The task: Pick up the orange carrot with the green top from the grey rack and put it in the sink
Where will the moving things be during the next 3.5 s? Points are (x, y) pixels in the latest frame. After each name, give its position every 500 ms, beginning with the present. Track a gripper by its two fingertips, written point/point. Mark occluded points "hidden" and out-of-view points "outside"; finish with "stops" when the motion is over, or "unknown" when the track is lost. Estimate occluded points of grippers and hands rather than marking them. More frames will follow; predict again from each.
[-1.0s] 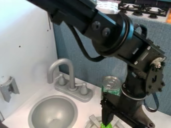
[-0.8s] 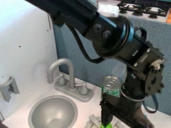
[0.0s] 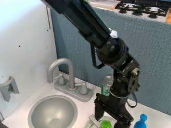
orange toy carrot with green top: (105, 127) (105, 127) (105, 127) (106, 127) (102, 124) hidden hidden hidden
black robot gripper: (97, 120)/(117, 127) (96, 121)/(114, 127) (95, 123)/(112, 127) (98, 127)/(110, 127) (94, 124)/(107, 127) (83, 124)/(96, 127) (68, 126)/(80, 127) (56, 127)/(67, 127)

